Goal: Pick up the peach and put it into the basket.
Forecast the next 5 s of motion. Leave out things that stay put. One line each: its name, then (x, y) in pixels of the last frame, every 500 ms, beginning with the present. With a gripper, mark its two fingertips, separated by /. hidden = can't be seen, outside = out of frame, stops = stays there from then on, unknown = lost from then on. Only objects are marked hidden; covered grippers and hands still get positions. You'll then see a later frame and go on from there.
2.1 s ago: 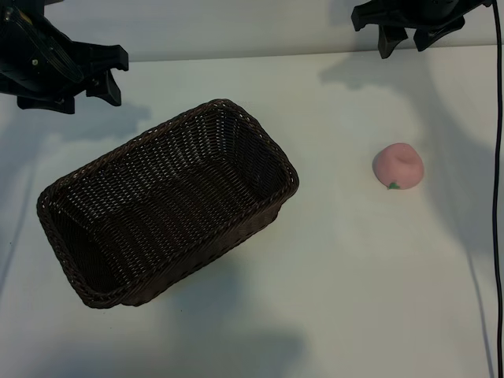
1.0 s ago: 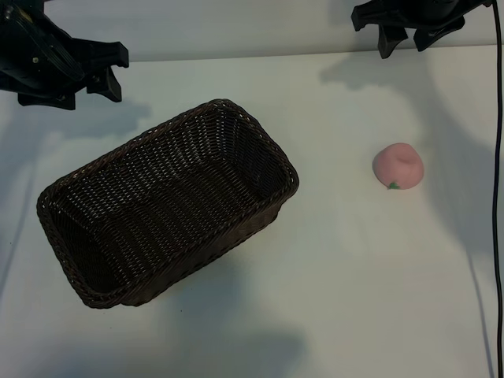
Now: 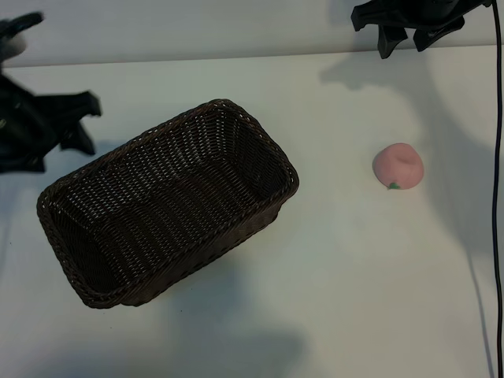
dark brown wicker basket: (168, 204) (168, 204) (168, 204) (175, 203) (191, 206) (196, 198) (197, 170) (197, 143) (213, 126) (239, 134) (249, 138)
left gripper: (43, 171)/(93, 154) (55, 203)/(101, 185) (66, 235)/(108, 216) (80, 253)/(118, 235) (90, 250)/(121, 239) (91, 231)/(121, 222) (91, 190)/(123, 181) (91, 148)/(124, 140) (111, 130)/(143, 123) (142, 136)/(171, 131) (152, 141)/(181, 136)

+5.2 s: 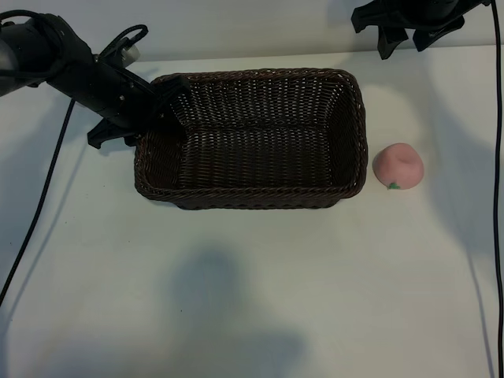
pink peach: (398, 166) (398, 166) (398, 166) (398, 166) (398, 166) (398, 166) (398, 166) (398, 166) (398, 166) (399, 167) (405, 145)
left gripper: (154, 143)/(183, 137) (148, 145)/(193, 132) (122, 124)/(163, 108) (83, 100)/(128, 92) (81, 111)/(126, 104) (76, 120)/(122, 115) (61, 115)/(109, 113) (59, 107)/(107, 105) (60, 105)/(108, 103) stops
right gripper: (383, 58)/(420, 51) (383, 58)/(420, 51) (383, 58)/(420, 51) (383, 58)/(420, 51) (378, 60)/(413, 53) (374, 60)/(409, 54) (377, 59)/(413, 54) (394, 87)/(429, 80) (400, 136)/(433, 131) (400, 161)/(420, 156) (406, 144)/(417, 141)

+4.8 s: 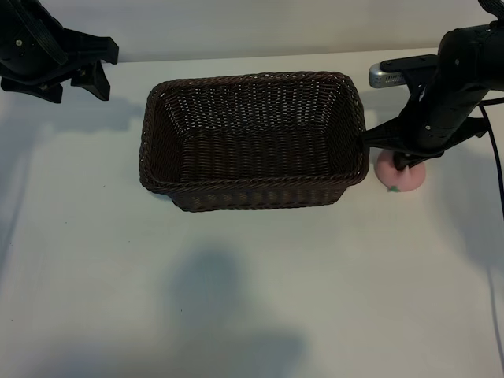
pink peach: (400, 169) (412, 109) (354, 104) (285, 117) (275, 157) (269, 159) stops
right gripper: (399, 169)/(410, 166) (416, 107)/(427, 104) (358, 100)/(368, 97) (288, 112)/(298, 108) (274, 153)/(286, 149) (262, 141)/(281, 136) (258, 99)/(285, 93) (302, 78)/(333, 72) (346, 57)/(382, 51) (351, 58)/(386, 52) (352, 61)/(387, 54)

